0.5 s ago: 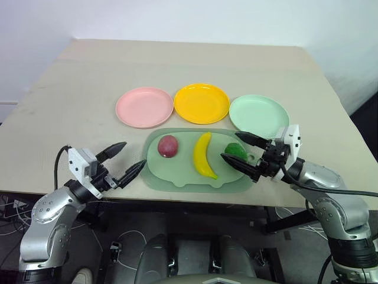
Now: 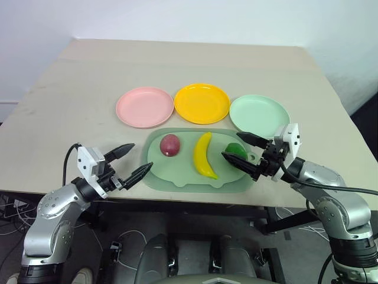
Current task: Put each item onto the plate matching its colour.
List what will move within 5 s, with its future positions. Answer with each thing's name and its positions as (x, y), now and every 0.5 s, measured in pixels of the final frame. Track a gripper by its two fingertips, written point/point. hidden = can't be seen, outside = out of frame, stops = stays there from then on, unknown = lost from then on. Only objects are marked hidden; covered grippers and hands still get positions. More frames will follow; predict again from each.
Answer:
green lime: (236, 153) (237, 151) (238, 148) (239, 138) (249, 112) (253, 112) (259, 111) (254, 112) (254, 111) (255, 111) hidden
yellow banana: (202, 156) (202, 156) (202, 156) (201, 156) (197, 156) (197, 156) (197, 156) (197, 156) (197, 154) (194, 142) (190, 109)
reddish-purple passion fruit: (169, 145) (169, 145) (169, 145) (168, 145) (163, 146) (164, 146) (164, 146) (163, 146) stops
left gripper: (135, 144)/(153, 162) (138, 143)/(156, 161) (141, 143)/(159, 161) (144, 143)/(162, 160) (141, 141)/(161, 159) (139, 141)/(159, 159) (142, 137)/(161, 156) (142, 139)/(162, 157) (142, 142)/(162, 160) (142, 141)/(161, 159) (141, 139)/(160, 157)
right gripper: (221, 153)/(236, 133) (224, 153)/(237, 137) (226, 154)/(239, 141) (228, 147)/(241, 135) (238, 120)/(250, 108) (246, 108)/(261, 95) (197, 132)/(217, 125) (183, 152)/(203, 146) (182, 159)/(199, 150) (188, 149)/(200, 141) (183, 114)/(197, 108)

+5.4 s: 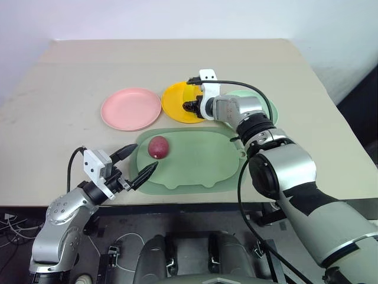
reddish-purple passion fruit: (158, 147) (158, 147) (158, 147) (161, 147) (164, 146) (165, 145) (166, 146) (141, 122) (131, 110) (136, 117) (137, 119)
left gripper: (138, 144)/(158, 162) (138, 140)/(159, 158) (138, 137)/(159, 155) (138, 133)/(161, 145) (144, 135)/(166, 144) (154, 134)/(175, 142) (164, 135)/(180, 144) (134, 114)/(157, 117) (122, 104)/(144, 104) (119, 103)/(144, 104) (110, 111)/(136, 118)
right gripper: (182, 106)/(196, 98) (179, 115)/(195, 103) (176, 123)/(193, 108) (191, 149)/(208, 131) (203, 141)/(221, 123) (209, 138)/(228, 122) (214, 134)/(234, 120) (210, 134)/(230, 120) (207, 131)/(227, 117) (209, 132)/(228, 119) (212, 134)/(232, 121)

